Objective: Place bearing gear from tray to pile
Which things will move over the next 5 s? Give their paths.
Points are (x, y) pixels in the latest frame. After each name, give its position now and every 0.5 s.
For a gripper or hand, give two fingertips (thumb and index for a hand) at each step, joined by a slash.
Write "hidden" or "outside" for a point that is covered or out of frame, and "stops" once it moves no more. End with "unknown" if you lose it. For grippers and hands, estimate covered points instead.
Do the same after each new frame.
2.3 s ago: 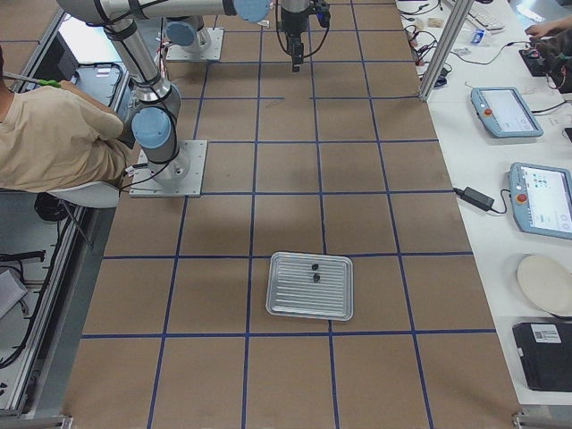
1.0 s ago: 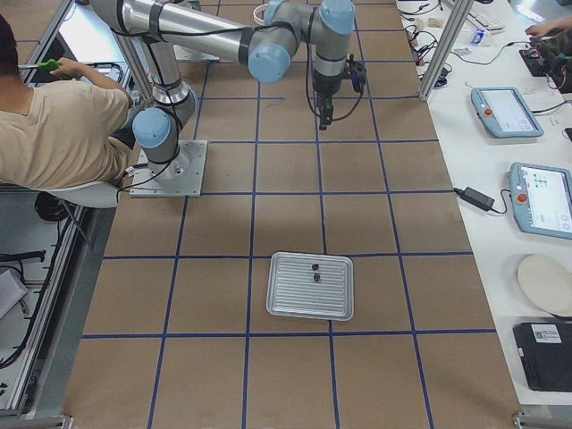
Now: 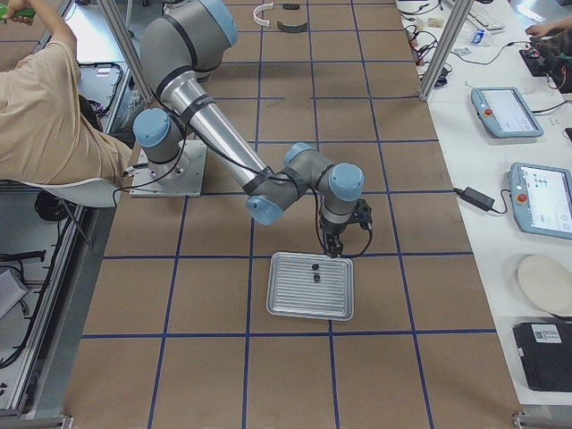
small black bearing gear: (315, 266) (315, 266) (315, 266) (315, 266) (315, 266) hidden hidden (332, 160) hidden hidden hidden
hand on the left: (11, 9)/(5, 18) (8, 21)/(3, 28) (5, 33)/(1, 39) (5, 39)/(0, 45) (7, 32)/(2, 37) (7, 21)/(2, 26) (24, 23)/(20, 28) (45, 28)/(42, 34) (54, 26)/(51, 31) (62, 22)/(58, 28) (69, 19)/(66, 25)
robot's right gripper: (324, 229)/(330, 255) (315, 247)/(322, 272) (313, 253)/(321, 275) (313, 257)/(320, 274) (314, 261)/(318, 272) (314, 266)/(315, 270) (322, 241)/(323, 245) (331, 163)/(331, 166) (320, 97)/(320, 100) (308, 80)/(307, 82) (300, 81)/(300, 83)

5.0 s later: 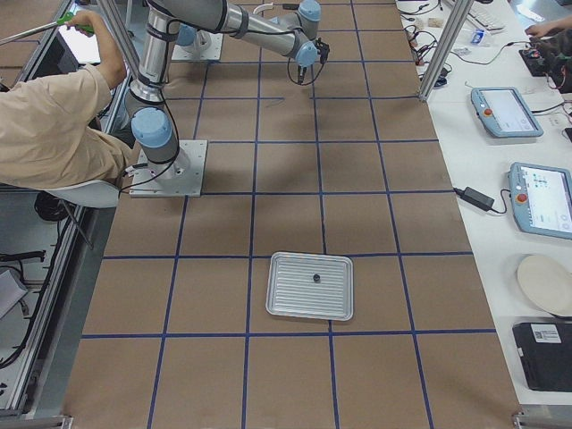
small black bearing gear: hidden hidden hidden hidden hidden (302, 83) (306, 75) (310, 66) (313, 61) hidden hidden
hand on the left: (70, 19)/(66, 25) outside outside outside outside outside outside outside (58, 27)/(54, 32) (37, 30)/(33, 35) (17, 33)/(12, 38)
robot's left gripper: outside outside (310, 19)/(312, 30) (302, 61)/(302, 73) (298, 72)/(299, 84) (302, 75)/(302, 87) (304, 78)/(304, 86) (307, 76)/(307, 79) (317, 41)/(317, 44) (314, 9)/(315, 11) outside
robot's right gripper: (300, 80)/(300, 83) (316, 75)/(314, 88) (333, 103)/(332, 121) (335, 171)/(335, 194) (314, 240)/(316, 266) (308, 260)/(312, 286) (311, 263)/(317, 286) (316, 267)/(322, 290) (316, 270)/(321, 289) (316, 272)/(320, 287) (317, 275)/(320, 283)

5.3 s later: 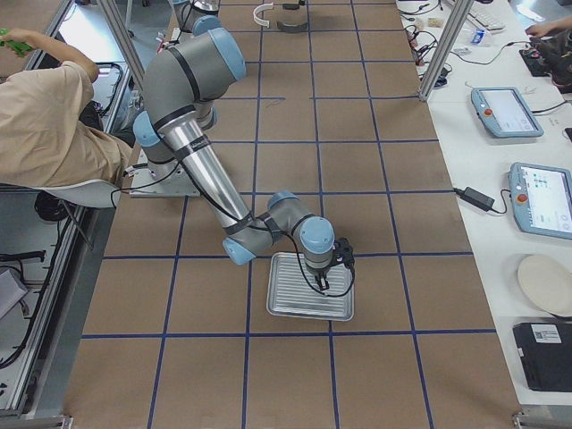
small black bearing gear: hidden hidden (339, 224) (325, 153) (308, 107) (296, 95) (292, 92) (294, 92) (295, 93) (295, 93) hidden
hand on the left: (4, 35)/(0, 40) outside outside outside outside outside outside outside (4, 40)/(1, 47) (8, 43)/(5, 49) (36, 50)/(36, 55)
robot's left gripper: (303, 2)/(303, 4) (296, 11)/(295, 13) (301, 3)/(298, 11) outside outside outside outside outside (301, 20)/(302, 33) (300, 55)/(302, 69) (296, 77)/(297, 92)
robot's right gripper: (318, 274)/(321, 282) (323, 263)/(326, 272) (333, 215)/(335, 222) (326, 145)/(327, 152) (310, 101)/(309, 107) (295, 88)/(294, 93) (301, 82)/(299, 92) (322, 76)/(320, 93) (320, 68)/(318, 86) (304, 56)/(307, 74) (307, 57)/(310, 74)

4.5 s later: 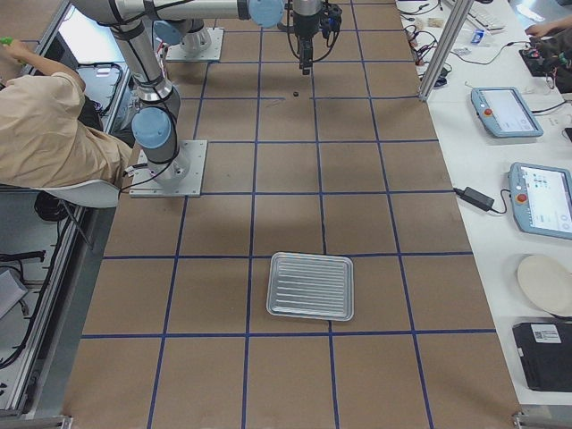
hand on the left: (7, 43)/(4, 49) (35, 50)/(35, 55) (62, 57)/(65, 61) (82, 62)/(88, 65) outside outside outside outside outside outside outside
robot's left gripper: (300, 54)/(302, 68) (296, 77)/(298, 91) (294, 83)/(295, 97) (297, 88)/(298, 100) (296, 91)/(297, 97) (297, 89)/(298, 93) (305, 67)/(305, 72) (308, 21)/(308, 25) (304, 2)/(304, 6) (302, 7)/(301, 10) (295, 14)/(294, 18)
robot's right gripper: (304, 56)/(306, 74) (307, 57)/(310, 74) (308, 60)/(311, 78) (305, 67)/(308, 85) (308, 62)/(311, 80) stops

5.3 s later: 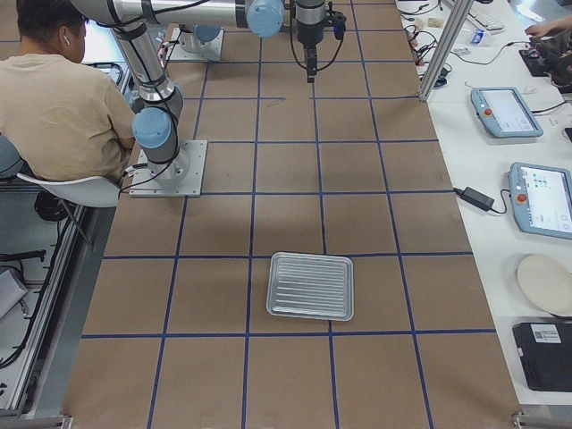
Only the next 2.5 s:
robot's left gripper: (294, 14)/(293, 18) (297, 5)/(295, 15) outside outside outside outside

